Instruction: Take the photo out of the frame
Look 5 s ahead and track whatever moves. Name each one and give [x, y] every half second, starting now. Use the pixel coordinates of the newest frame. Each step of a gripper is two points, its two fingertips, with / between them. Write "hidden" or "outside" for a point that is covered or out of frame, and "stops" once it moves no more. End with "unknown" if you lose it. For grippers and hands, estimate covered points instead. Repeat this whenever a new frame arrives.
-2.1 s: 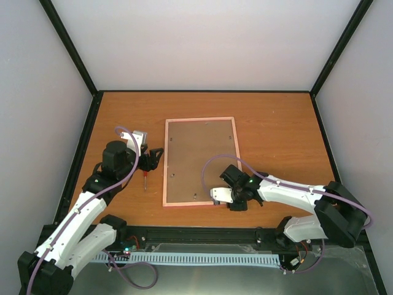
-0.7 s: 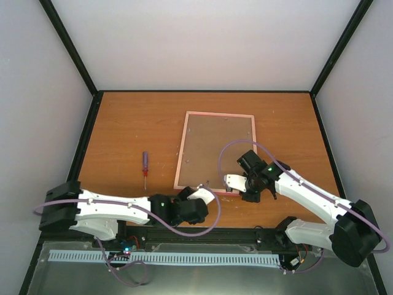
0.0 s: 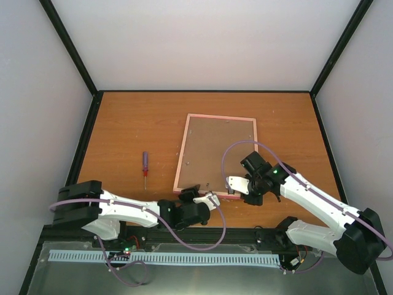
pink picture frame: [217, 155] [216, 156] [217, 150] [222, 145] [226, 146] [227, 147] [231, 156] [236, 167] [235, 172] [236, 173] [241, 170]
brown backing board: [217, 155] [216, 155] [217, 149] [222, 144] [226, 145] [227, 146] [231, 154] [235, 165] [234, 171] [235, 172] [238, 166]
robot's left gripper: [199, 185]/[205, 200] [199, 189]/[200, 194] [201, 180]/[202, 185] [212, 169]/[214, 175] [217, 170]/[219, 176] [218, 170]/[219, 176] [206, 158]/[216, 178] [189, 174]/[198, 196] [192, 180]/[197, 193] [197, 183]/[200, 191] [196, 175]/[198, 182]
robot's right gripper: [242, 197]/[242, 195] [241, 197]/[241, 195] [241, 190]/[242, 171] [255, 173]/[255, 154] [268, 171]/[266, 157] [266, 167]/[264, 155] [266, 162]/[266, 157] [276, 174]/[276, 169] [275, 178]/[275, 173] [276, 180]/[276, 174] [276, 170]/[283, 147]

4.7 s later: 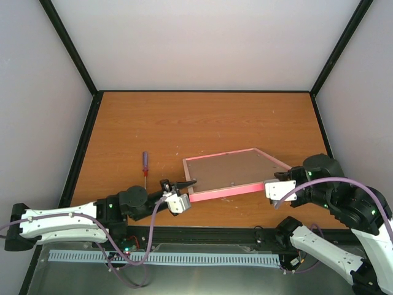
pink picture frame: [236, 174] [240, 163] [236, 147] [230, 134] [229, 140] [231, 148] [244, 149] [258, 151] [257, 155] stops
red and grey photo: hidden hidden [233, 152] [230, 138] [229, 142] [230, 150] [243, 150] [257, 152] [256, 155] stops
cream mat border: hidden hidden [233, 151] [230, 137] [229, 142] [230, 149] [243, 150] [257, 152] [256, 155] stops
robot's left gripper: [197, 183]/[199, 190] [193, 168]/[197, 174] [202, 157]/[205, 163] [194, 132]/[198, 135] [189, 133]/[192, 134] [186, 142]/[189, 142] [202, 136]/[204, 135] [215, 134]/[218, 131] [188, 143]/[199, 137] [201, 154]/[213, 152] [207, 158]/[218, 155]
robot's right gripper: [276, 180]/[276, 174] [276, 164]/[288, 138] [270, 157]/[284, 130] [265, 155]/[279, 130] [246, 163]/[255, 143] [243, 172]/[253, 155] [241, 171]/[252, 156] [257, 158]/[273, 148] [276, 149]/[293, 143] [287, 146]/[300, 141] [289, 149]/[300, 145]

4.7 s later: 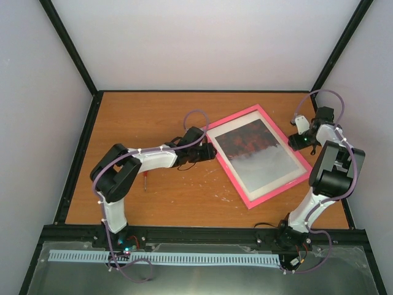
pink picture frame: [257, 155] [259, 157] [261, 157] [262, 155] [263, 155] [263, 155] [262, 155] [256, 153] [236, 145] [200, 144] [185, 140]
robot's left gripper: [205, 155]/[217, 152] [209, 155]/[221, 153] [217, 144]/[227, 143] [216, 137]/[228, 138] [209, 147]/[221, 146] [220, 149]/[232, 149] [222, 152]/[227, 152] [220, 149]/[225, 148] [195, 141]/[199, 140] [160, 144]/[165, 143] [150, 139]/[154, 139]
robot's right gripper: [289, 144]/[302, 139] [289, 155]/[296, 153] [290, 170]/[297, 167] [297, 177]/[310, 175] [287, 154]/[303, 150] [269, 153]/[283, 149] [269, 153]/[283, 149] [269, 152]/[282, 147] [265, 152]/[278, 145] stops

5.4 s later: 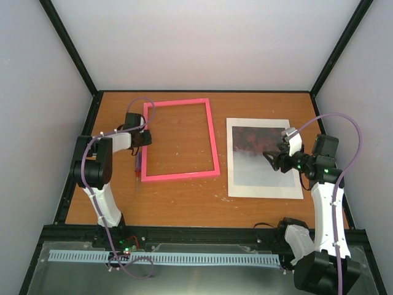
robot's left gripper: [144, 139]/[148, 138] [142, 137]/[150, 136] [141, 126]/[150, 123] [197, 148]/[208, 150] [217, 186]/[227, 190] [220, 191]/[230, 193] [225, 189]/[234, 191] [229, 185]/[238, 187] [223, 185]/[233, 187] [228, 184]/[238, 185] [230, 180]/[239, 181]
robot's right gripper: [264, 153]/[277, 145] [264, 153]/[277, 145] [263, 154]/[276, 145] [266, 161]/[278, 153] [269, 179]/[279, 172] [270, 184]/[281, 178] [269, 187]/[280, 180] stops

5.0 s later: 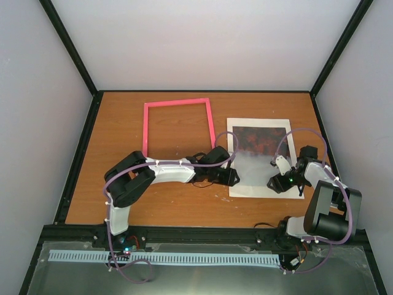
cream mat border: [263, 157] [265, 157] [270, 155] [275, 151] stops
robot's left gripper: [230, 180]/[239, 181] [232, 179]/[241, 180] [237, 181]/[243, 181] [248, 175]/[255, 175] [236, 171]/[245, 173] [227, 170]/[236, 171] [231, 166]/[240, 166] [232, 168]/[241, 168] [233, 172]/[241, 172] [233, 170]/[241, 170] [236, 168]/[243, 168]
robot's right gripper: [268, 186]/[279, 180] [268, 186]/[278, 180] [272, 184]/[284, 178] [281, 177]/[293, 171] [281, 177]/[293, 172] [288, 175]/[301, 171] [293, 172]/[307, 169] [293, 173]/[306, 169] stops

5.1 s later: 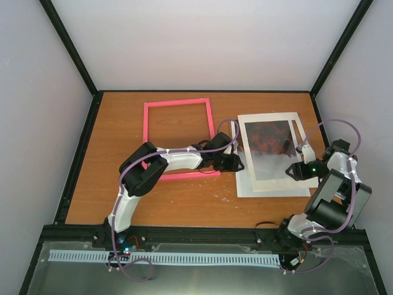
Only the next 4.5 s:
robot's right gripper: [286, 172]/[298, 169] [276, 177]/[285, 175] [274, 176]/[283, 173] stops

